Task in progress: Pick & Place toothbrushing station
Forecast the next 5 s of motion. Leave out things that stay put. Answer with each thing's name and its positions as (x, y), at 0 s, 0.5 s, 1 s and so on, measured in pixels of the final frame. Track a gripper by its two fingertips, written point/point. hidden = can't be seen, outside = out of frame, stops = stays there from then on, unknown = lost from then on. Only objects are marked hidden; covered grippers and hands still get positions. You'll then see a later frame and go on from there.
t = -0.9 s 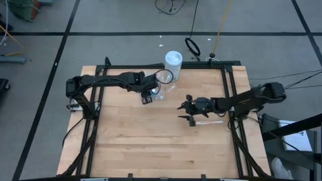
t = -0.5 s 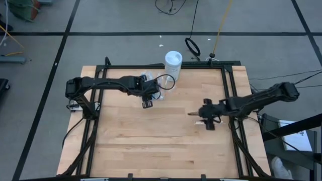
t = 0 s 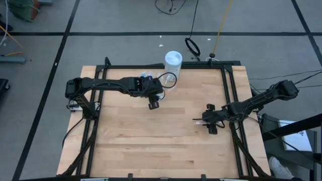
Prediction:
white and pink toothbrush: (209, 123) (205, 122) (197, 108) (190, 100) (189, 99) (181, 95) (162, 83) (146, 75) (145, 79) (145, 82) (145, 83)
robot's left gripper: (158, 91)/(159, 96) (158, 91)/(160, 96) (173, 98)/(173, 104) (189, 99)/(189, 105) (193, 97)/(193, 102) (191, 97)/(191, 98) (166, 76)/(166, 76) (147, 73)/(147, 74) (143, 81)/(144, 82) (143, 86)/(144, 86) (140, 85)/(144, 88)
robot's right gripper: (203, 125)/(202, 119) (196, 123)/(196, 123) (195, 100)/(195, 100) (191, 97)/(191, 97) (190, 97)/(190, 97) (189, 97)/(190, 93) (187, 96)/(188, 90) (187, 96)/(188, 90) (187, 97)/(188, 90) (186, 98)/(187, 92) (186, 99)/(187, 94)

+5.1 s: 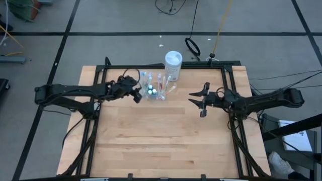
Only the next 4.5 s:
robot's left gripper: (138, 84)/(142, 88) (126, 82)/(129, 87) (121, 88)/(123, 94) (120, 90)/(122, 96) (123, 93)/(125, 98) stops
robot's right gripper: (188, 98)/(189, 94) (204, 96)/(204, 96) (207, 110)/(207, 110) (204, 112)/(204, 112) stops

